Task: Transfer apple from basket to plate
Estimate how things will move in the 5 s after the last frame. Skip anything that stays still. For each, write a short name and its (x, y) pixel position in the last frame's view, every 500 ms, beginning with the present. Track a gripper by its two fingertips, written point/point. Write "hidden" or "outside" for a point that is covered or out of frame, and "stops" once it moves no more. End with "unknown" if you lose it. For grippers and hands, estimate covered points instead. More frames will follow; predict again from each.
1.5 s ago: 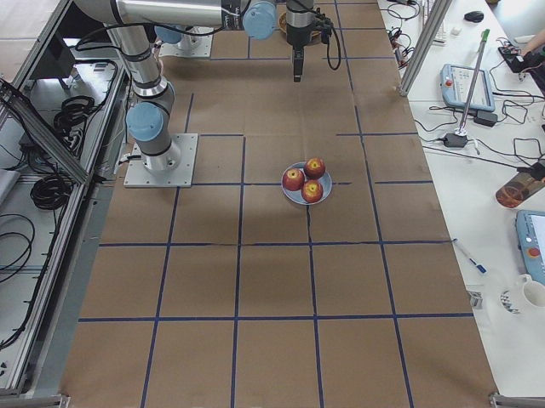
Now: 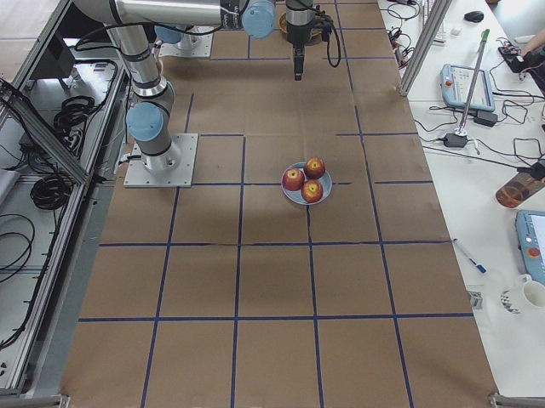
robot's left gripper: outside outside outside outside/(281, 8) (296, 12)/(291, 21) (304, 21)/(299, 30) (309, 25)/(304, 33) (310, 27)/(308, 33) (313, 46)/(312, 53) (308, 83)/(307, 90) (306, 86)/(304, 94)

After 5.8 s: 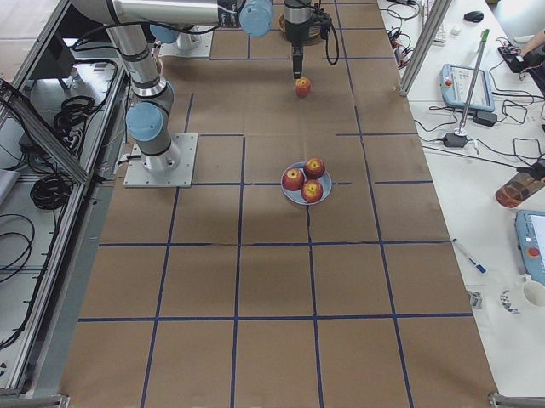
red-yellow apple: (303, 87) (303, 87) (303, 87) (303, 87) (303, 87) (303, 87) (307, 84) (316, 83) (327, 95) (326, 123) (319, 147)
robot's left gripper: (304, 21)/(301, 33) outside outside outside stops
robot's right gripper: (298, 62)/(298, 79) (301, 59)/(300, 75) (305, 55)/(303, 70) (308, 66)/(307, 78) (307, 79)/(306, 91) (303, 85)/(302, 96) (306, 86)/(305, 94) (317, 75)/(316, 83) (326, 86)/(327, 95) (328, 122)/(330, 132) (315, 152)/(317, 163)

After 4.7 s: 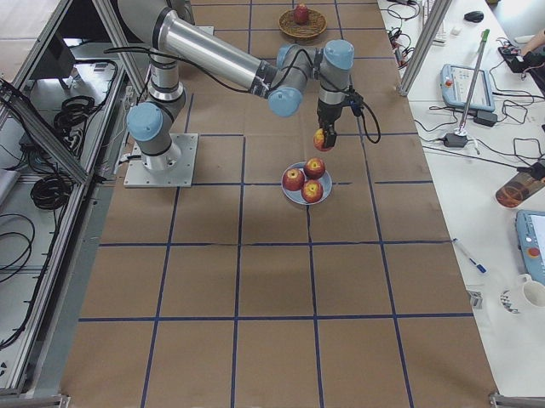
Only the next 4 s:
red-yellow apple: (324, 139) (316, 154) (311, 165) (310, 168) stops
robot's right gripper: (322, 138)/(325, 149) (312, 159)/(314, 170) (308, 164)/(311, 175) (308, 167)/(311, 178) (310, 163)/(313, 180) (317, 141)/(321, 161) (311, 95)/(315, 114) (301, 66)/(302, 83) (298, 62)/(300, 79)

